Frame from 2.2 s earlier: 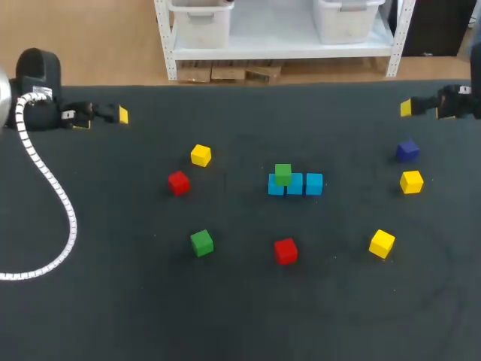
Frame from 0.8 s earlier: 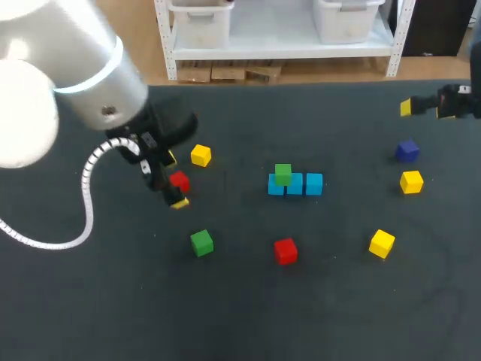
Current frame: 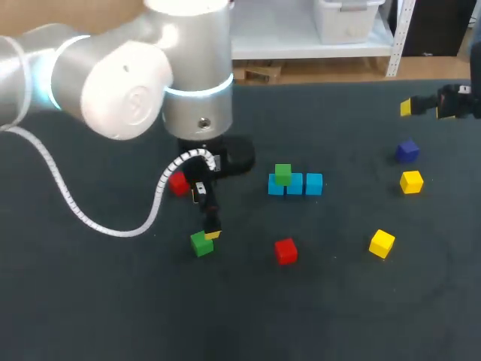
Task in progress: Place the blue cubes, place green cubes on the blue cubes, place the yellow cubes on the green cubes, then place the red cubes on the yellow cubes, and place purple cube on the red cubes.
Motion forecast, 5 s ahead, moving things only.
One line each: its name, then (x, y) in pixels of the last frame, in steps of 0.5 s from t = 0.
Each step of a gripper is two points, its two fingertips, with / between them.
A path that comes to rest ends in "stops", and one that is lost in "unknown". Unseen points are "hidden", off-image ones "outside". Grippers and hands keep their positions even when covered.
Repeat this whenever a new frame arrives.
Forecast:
green cube: (202, 243) (202, 243) (202, 243) (204, 235) (207, 222) (228, 211) (276, 207) (310, 216) (312, 225) (323, 232) (340, 235)
robot's left gripper: (200, 201)/(210, 235) (195, 212)/(211, 247) (190, 221)/(205, 255) (195, 227)/(207, 258) (198, 227)/(202, 239) (225, 192)/(226, 206) (279, 199)/(275, 212) (317, 208)/(311, 220) (317, 214)/(311, 225) (321, 211)/(308, 235) (299, 167)/(291, 204)

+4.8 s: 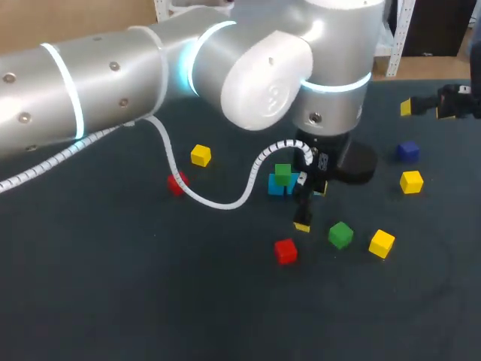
robot's left gripper: (319, 191)/(305, 225) (251, 135)/(253, 173) (165, 95)/(184, 127) (135, 84)/(167, 109) (117, 67)/(152, 90) (110, 68)/(147, 88) stops
robot's right gripper: (404, 112)/(438, 114) (404, 112)/(438, 114) (404, 112)/(438, 114) (404, 112)/(438, 114) (404, 112)/(438, 114) (404, 112)/(438, 114) (404, 112)/(438, 114) (381, 122)/(415, 114) (369, 166)/(403, 144) (366, 224)/(393, 195) (336, 237)/(363, 208)

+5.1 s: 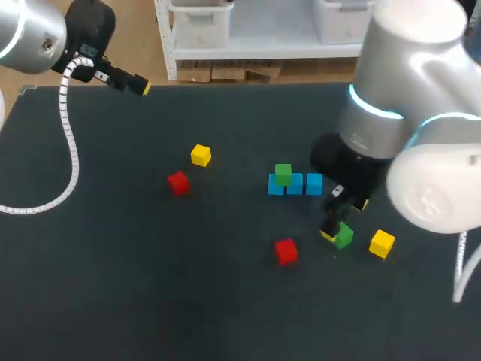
green cube: (340, 235) (340, 235) (344, 234) (351, 216) (358, 197) (360, 186) (357, 183) (343, 174) (327, 169) (315, 165) (310, 165)
robot's right gripper: (333, 238)/(359, 209) (325, 243)/(352, 215) (337, 239)/(350, 227) (340, 228)/(348, 218) (361, 204)/(363, 191) (354, 193)/(355, 180) (352, 190)/(353, 177) (338, 183)/(337, 171) (320, 173)/(318, 161) (313, 173)/(311, 162) (307, 174)/(306, 164)

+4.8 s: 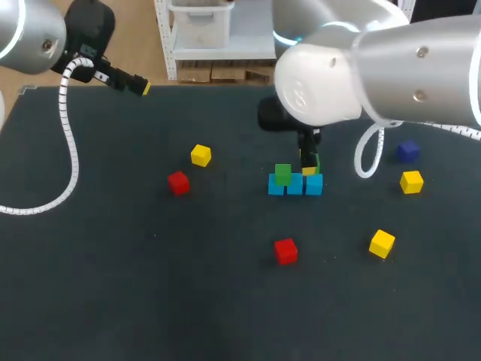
green cube: (310, 164) (309, 167) (309, 170) (307, 170) (307, 171) stops
robot's right gripper: (309, 173)/(307, 162) (307, 176)/(306, 166) (307, 179)/(306, 169) (305, 179)/(304, 169) (305, 179)/(303, 169) (306, 182)/(305, 173) (305, 187)/(303, 172) (307, 192)/(305, 163) (308, 184)/(307, 169) stops

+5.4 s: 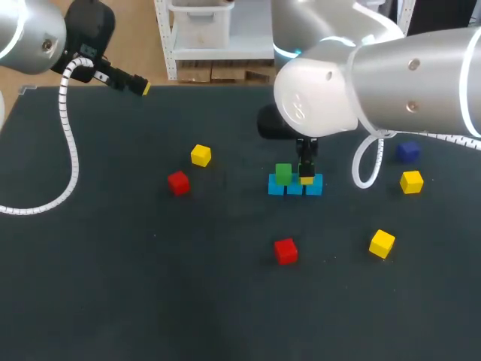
robot's right gripper: (307, 182)/(306, 168) (307, 189)/(304, 160) (315, 176)/(315, 144) (349, 179)/(357, 147) (380, 185)/(397, 157) (401, 191)/(427, 169) (399, 192)/(431, 174) (395, 193)/(429, 178) (400, 196)/(429, 184) (405, 195)/(419, 189) (392, 199)/(424, 184)

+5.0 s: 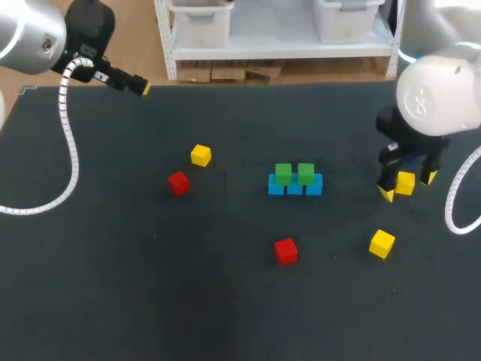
yellow cube: (404, 183) (402, 184) (401, 185) (394, 178) (376, 158) (350, 144) (332, 143) (350, 168) (358, 186) (355, 190) (356, 190)
robot's right gripper: (392, 199)/(424, 184) (388, 195)/(423, 181) (392, 194)/(413, 185) (391, 189)/(406, 182) (377, 163)/(385, 151) (347, 150)/(346, 134) (340, 148)/(333, 133) (361, 175)/(357, 162) (367, 195)/(364, 183) (360, 200)/(358, 184) (367, 204)/(367, 176)

